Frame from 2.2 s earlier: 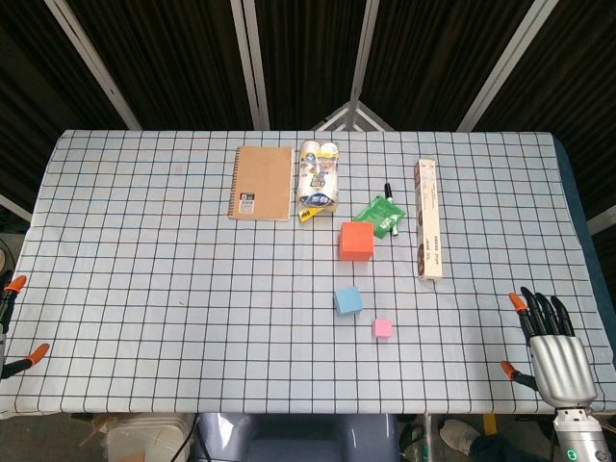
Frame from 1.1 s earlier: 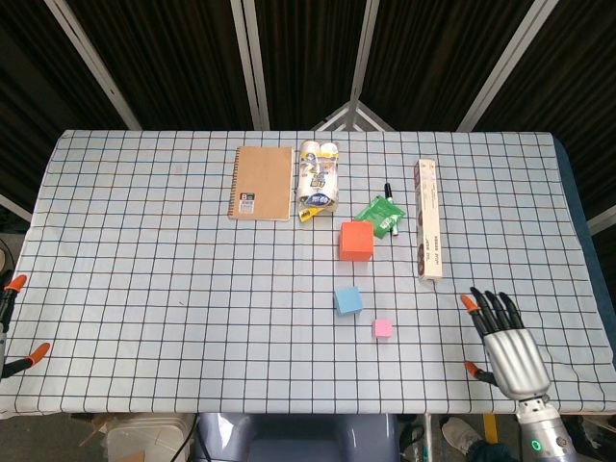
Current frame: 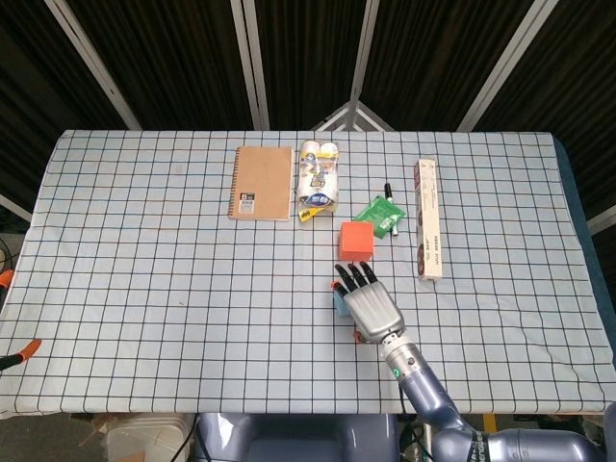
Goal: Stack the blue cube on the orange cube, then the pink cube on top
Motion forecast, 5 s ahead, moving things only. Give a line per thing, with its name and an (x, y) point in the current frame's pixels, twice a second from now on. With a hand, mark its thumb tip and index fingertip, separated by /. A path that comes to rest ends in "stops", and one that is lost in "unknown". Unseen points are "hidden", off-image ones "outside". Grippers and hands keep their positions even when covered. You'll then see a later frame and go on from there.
blue cube: (347, 301) (347, 301) (347, 301) (347, 301) (347, 300) (360, 284) (362, 258) (352, 232) (345, 229) (347, 227) (360, 226)
left robot hand: (40, 340)/(13, 270) (37, 338)/(8, 269) (39, 337)/(11, 269) (40, 336)/(13, 269) (41, 337)/(14, 269) (38, 337)/(9, 268) (33, 335)/(4, 266) (30, 332)/(0, 263) (25, 328)/(0, 259) stops
right robot hand: (355, 332)/(333, 285) (352, 322)/(333, 282) (356, 318)/(340, 284) (356, 313)/(344, 285) (357, 311)/(346, 286) (367, 296)/(359, 267) (367, 270)/(361, 239) (355, 243)/(350, 215) (347, 239)/(342, 212) (351, 237)/(346, 211) (365, 236)/(360, 210)

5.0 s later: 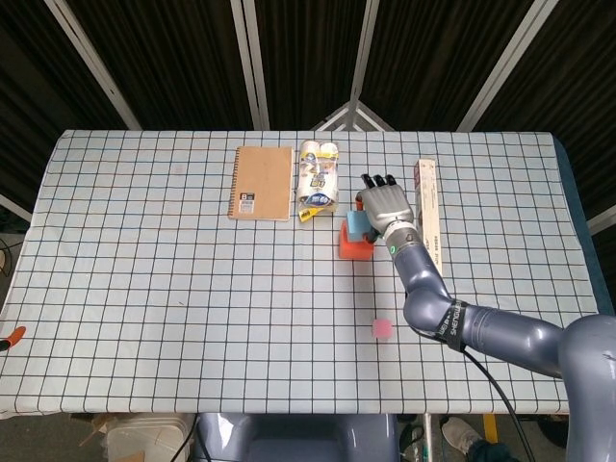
right robot hand: (365, 236)/(360, 210) (367, 238)/(364, 211) (367, 239)/(363, 213) (365, 241)/(361, 214) (365, 240)/(361, 214) (365, 240)/(362, 213) (364, 240)/(360, 214) (364, 241)/(359, 215) (365, 240)/(359, 214) (367, 242)/(357, 209) (372, 251)/(355, 203)

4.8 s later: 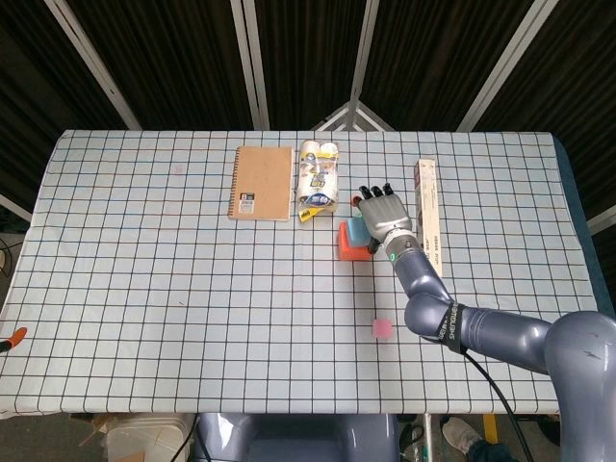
pink cube: (382, 328) (382, 328) (382, 328) (382, 328) (382, 328) (382, 328) (382, 328) (382, 328) (382, 328) (385, 327) (385, 299)
right robot hand: (370, 247)/(354, 204) (386, 257)/(368, 201) (432, 281)/(420, 216) (455, 356)/(446, 301) (418, 349)/(408, 302) (400, 349)/(391, 308) (392, 348)/(385, 314) (384, 342)/(380, 318) (377, 338)/(373, 320) (379, 335)/(377, 318) (380, 308)/(377, 289)

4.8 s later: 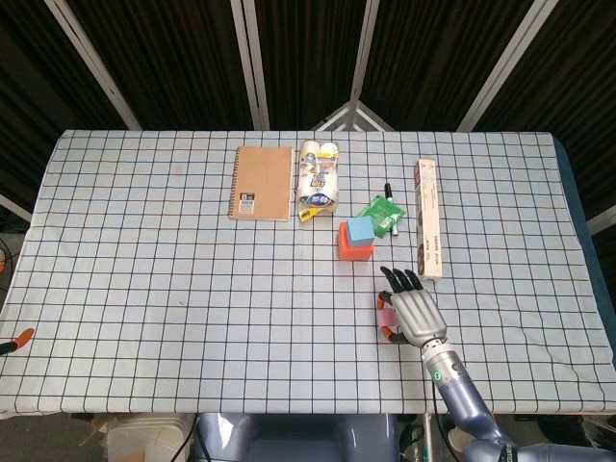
pink cube: (387, 318) (382, 270) (366, 234) (358, 223) (359, 220) (361, 219) (364, 222) stops
right robot hand: (382, 327)/(379, 309) (376, 280)/(373, 260) (359, 244)/(356, 225) (352, 231)/(348, 214) (353, 228)/(348, 212) (355, 227)/(349, 212) (359, 229)/(353, 214) (360, 231)/(354, 216) (362, 232)/(352, 209) (373, 242)/(357, 201) (394, 264)/(373, 205)

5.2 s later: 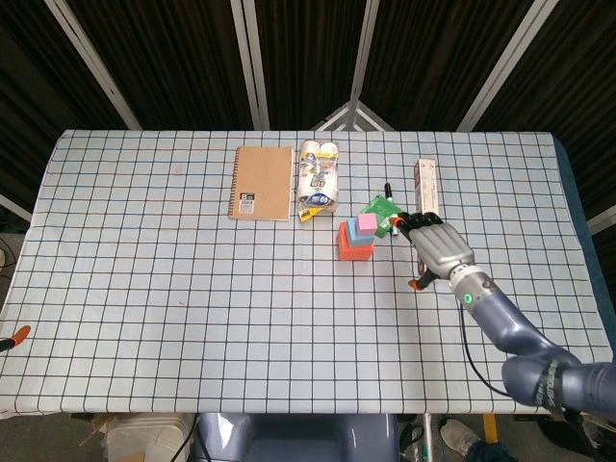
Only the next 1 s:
right robot hand: (409, 282)/(390, 219) (462, 344)/(457, 273) (488, 361)/(488, 296)

